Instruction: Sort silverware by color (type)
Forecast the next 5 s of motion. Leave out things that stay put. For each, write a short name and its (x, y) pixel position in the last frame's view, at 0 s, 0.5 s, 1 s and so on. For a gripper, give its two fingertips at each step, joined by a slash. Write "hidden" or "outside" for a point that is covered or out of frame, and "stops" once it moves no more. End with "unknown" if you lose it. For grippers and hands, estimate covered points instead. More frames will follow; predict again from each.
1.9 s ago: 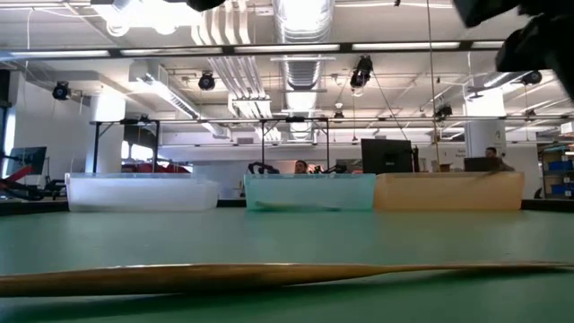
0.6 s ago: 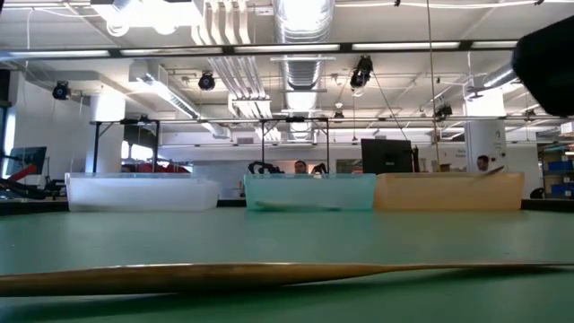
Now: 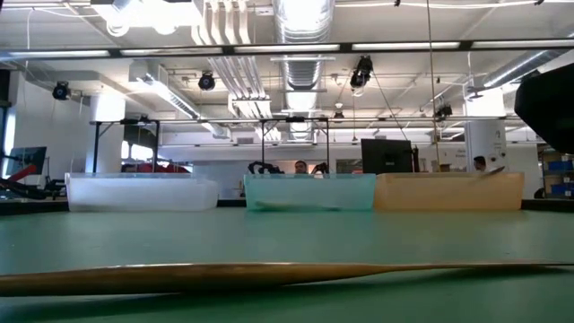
light green knife: hidden hidden hidden (547, 90) (439, 107) (327, 105) (334, 126) (309, 163) (300, 193) (296, 205) (296, 205)
robot's right gripper: outside outside outside outside (330, 69)/(328, 75) (279, 67)/(282, 69) (298, 93)/(301, 93) (283, 133)/(287, 133) (315, 133)/(320, 134) (393, 129)/(394, 136) outside/(562, 98)

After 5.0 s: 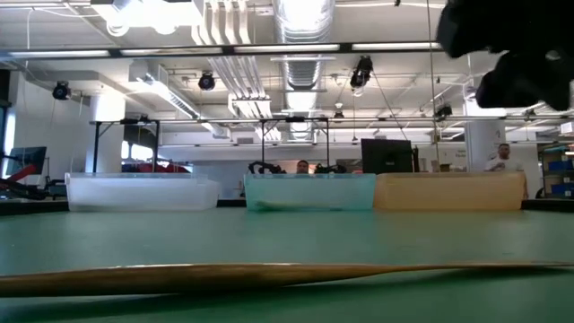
gold knife: hidden hidden hidden hidden hidden hidden hidden (459, 122) (441, 132) (430, 151) hidden
robot's right gripper: outside/(562, 98) outside outside outside outside outside (432, 82)/(432, 83) (394, 80)/(394, 80) (394, 99)/(394, 99) (399, 136)/(400, 135) (419, 140)/(420, 139)

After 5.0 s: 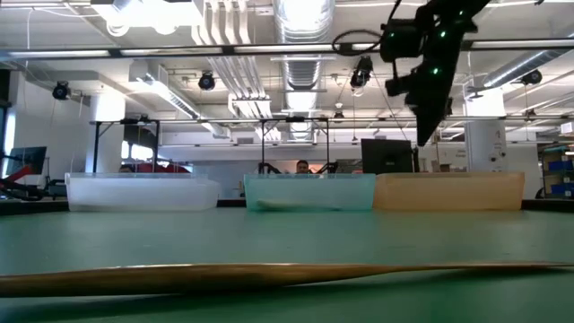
robot's right gripper: (419, 140)/(420, 139) (467, 80)/(467, 87) outside outside outside outside outside outside outside outside outside

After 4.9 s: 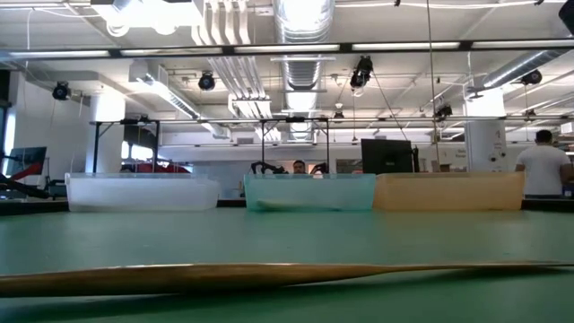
gold knife: hidden (495, 83) (401, 74) (409, 119) (418, 164) (414, 174) hidden hidden hidden hidden hidden
robot's right gripper: outside (426, 43)/(426, 44) (367, 39)/(368, 39) (392, 123)/(393, 122) (391, 155)/(391, 154) (391, 155)/(392, 154) (378, 101)/(380, 108) (424, 48)/(418, 63) outside/(510, 1) outside outside

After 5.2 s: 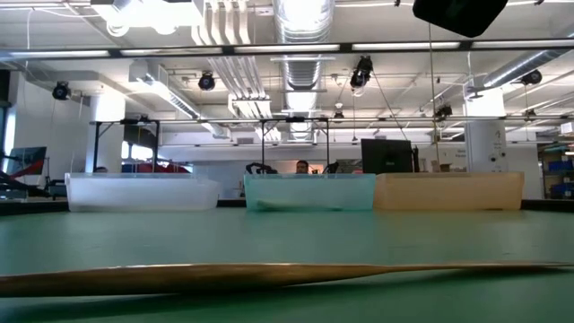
light green knife: hidden hidden hidden hidden hidden hidden (32, 32) (133, 77) (257, 103) (318, 122) (323, 160)
robot's left gripper: outside outside outside outside outside outside (45, 39)/(28, 39) (191, 83)/(186, 86) (293, 100)/(293, 103) (343, 105)/(346, 106) (339, 140)/(344, 140)

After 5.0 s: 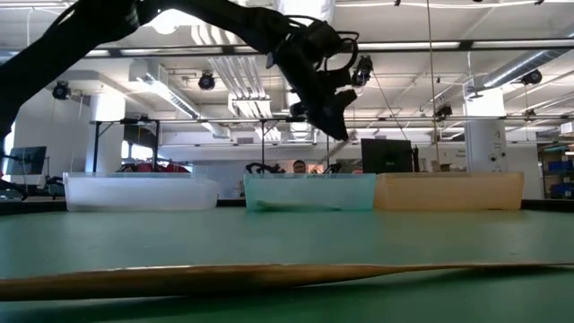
light green knife: (323, 160) (298, 206) stops
gray knife: hidden hidden hidden hidden hidden hidden hidden hidden (100, 139) (120, 148) (141, 156)
robot's left gripper: (339, 140)/(344, 140) (313, 96)/(317, 87) (139, 3)/outside outside outside outside outside outside (246, 120)/(246, 120) (245, 135)/(245, 136) (200, 152)/(201, 153)
robot's right gripper: outside outside outside/(457, 4) outside/(457, 4) (465, 6)/(462, 17) (465, 7)/(462, 16) (465, 9)/(462, 18) (469, 23)/(466, 31) (476, 41)/(472, 48) (481, 58)/(476, 62) (465, 59)/(462, 62)

